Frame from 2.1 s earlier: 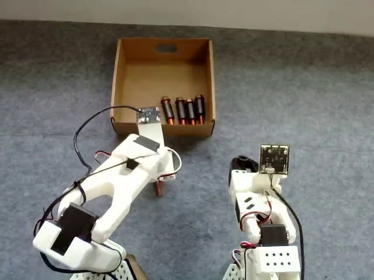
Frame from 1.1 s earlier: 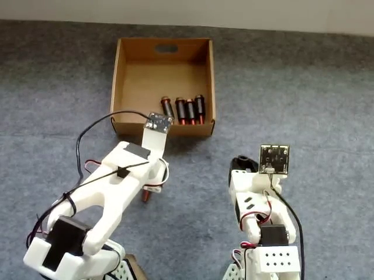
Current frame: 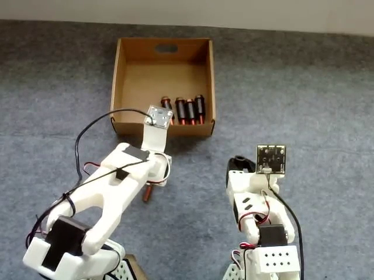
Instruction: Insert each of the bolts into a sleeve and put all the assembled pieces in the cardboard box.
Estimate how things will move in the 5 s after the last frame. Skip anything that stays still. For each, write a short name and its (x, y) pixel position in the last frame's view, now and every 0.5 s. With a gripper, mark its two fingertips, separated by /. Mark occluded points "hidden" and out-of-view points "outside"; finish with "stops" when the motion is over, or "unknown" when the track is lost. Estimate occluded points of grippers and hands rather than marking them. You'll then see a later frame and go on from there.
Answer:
copper-red bolt: (150, 187) (151, 160) (153, 132) (155, 104) (185, 104) (199, 108) (210, 108) (213, 105) (210, 106) (213, 109) (216, 119)
black sleeve: (239, 163) (233, 154) (228, 144) (222, 135) (212, 137) (215, 136) stops
left gripper: (148, 176)/(157, 178) (148, 149)/(159, 151) (148, 123)/(161, 124) (148, 96)/(163, 96) (180, 92)/(195, 94) (201, 95)/(214, 100) (203, 93)/(216, 96) (204, 88)/(218, 91) (204, 90)/(217, 94) (209, 93)/(222, 98) (212, 104)/(224, 109)
right gripper: (231, 160)/(245, 159) (226, 150)/(240, 149) (220, 141)/(235, 139) (214, 131)/(230, 129) (203, 134)/(219, 130) (207, 133)/(223, 129) stops

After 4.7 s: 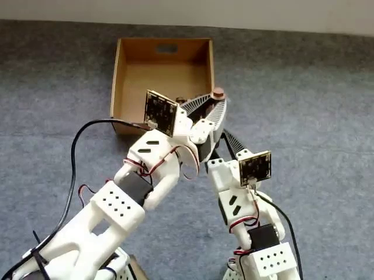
copper-red bolt: (214, 111) (217, 124) (213, 134) (215, 138) (217, 140) (217, 139) (221, 134) (231, 119) (202, 85) (163, 79) (150, 94)
black sleeve: (216, 137) (218, 137) (214, 138) (216, 138) (218, 138) (218, 138) (222, 132) (231, 117) (202, 83) (162, 78) (149, 92)
left gripper: (212, 94)/(224, 100) (212, 110)/(224, 116) (207, 120)/(220, 125) (207, 129)/(222, 134) (202, 134)/(219, 138) (169, 131)/(182, 133) (125, 138)/(132, 138) (114, 161)/(120, 163) (110, 167)/(116, 168) stops
right gripper: (208, 134)/(223, 130) (211, 133)/(227, 130) (206, 134)/(222, 132) (208, 133)/(224, 131) (209, 133)/(226, 130) (210, 133)/(227, 130) (213, 127)/(231, 124) (223, 111)/(243, 108) (191, 79)/(211, 77) (154, 76)/(169, 74) (143, 92)/(156, 89)

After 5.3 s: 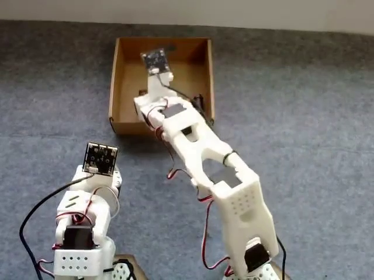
copper-red bolt: (146, 104) (153, 106) (158, 106) (160, 105) (160, 106) stops
black sleeve: (146, 103) (153, 105) (157, 104) (159, 104) (160, 105) (162, 106) stops
right gripper: (140, 102)/(152, 100) (147, 105)/(159, 102) (151, 104)/(163, 102) (153, 103)/(165, 101) (153, 104)/(166, 102) (161, 96)/(176, 94) (190, 80)/(206, 78) (208, 102)/(225, 100) (215, 138)/(229, 137) (214, 173)/(223, 172) (209, 185)/(216, 184)

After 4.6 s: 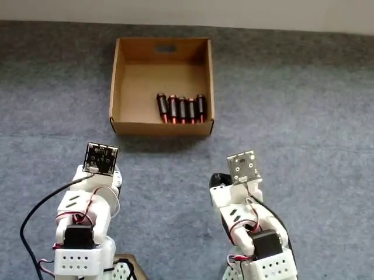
left gripper: (110, 167)/(116, 168) (111, 167)/(117, 169) (109, 188)/(115, 190) (107, 204)/(113, 205) (110, 206)/(115, 208) (111, 206)/(117, 208) stops
right gripper: (213, 176)/(221, 175) (208, 188)/(215, 186) (206, 193)/(213, 191) (209, 193)/(216, 193) (222, 198)/(228, 198) stops

